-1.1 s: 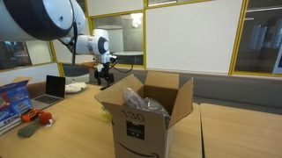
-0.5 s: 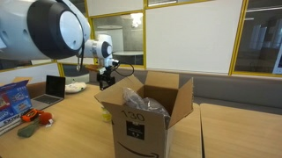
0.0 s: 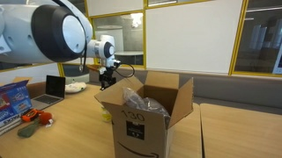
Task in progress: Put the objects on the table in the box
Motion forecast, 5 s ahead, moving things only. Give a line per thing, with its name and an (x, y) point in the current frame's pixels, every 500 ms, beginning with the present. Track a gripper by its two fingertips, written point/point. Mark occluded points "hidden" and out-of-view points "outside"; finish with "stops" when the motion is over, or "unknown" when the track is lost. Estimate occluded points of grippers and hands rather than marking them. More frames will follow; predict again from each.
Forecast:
spray bottle with yellow-green label: (106, 106) (106, 106) (106, 106) (107, 101) (107, 95) (107, 89) (109, 77) (110, 65) (112, 56) (118, 62) (130, 77)
open cardboard box: (144, 120) (144, 120) (144, 120) (144, 120) (144, 120) (144, 120) (148, 121) (152, 122) (154, 122) stops
crumpled clear plastic bag: (146, 107) (146, 107) (146, 107) (146, 107) (146, 107) (146, 107) (148, 107) (150, 108) (150, 109) (150, 110) (153, 111)
gripper: (112, 93)/(104, 89) (111, 93)/(104, 89) (109, 93)/(105, 91) (108, 93)/(106, 92) (110, 87)/(108, 86) (108, 72)/(106, 71) (108, 52)/(106, 51) (111, 40)/(109, 39) (114, 30)/(113, 30) (120, 29)/(119, 29) (130, 50)/(130, 49)

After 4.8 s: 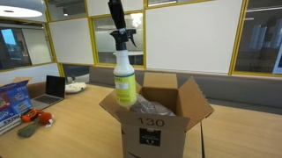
spray bottle with yellow-green label: (125, 72) (137, 84) (149, 96) (157, 109) (153, 122) hidden hidden hidden hidden hidden hidden
crumpled clear plastic bag: (152, 110) (154, 112) (155, 114) (156, 115) (156, 114) (156, 116) stops
gripper: (127, 41)/(126, 41) (136, 60)/(135, 59) (151, 70)/(150, 68) (164, 86)/(162, 83) (164, 100)/(159, 92) (158, 106)/(153, 97) (149, 98)/(143, 90) (135, 93)/(126, 84) (110, 97)/(94, 87) (81, 125)/(52, 108) (76, 142)/(42, 123)

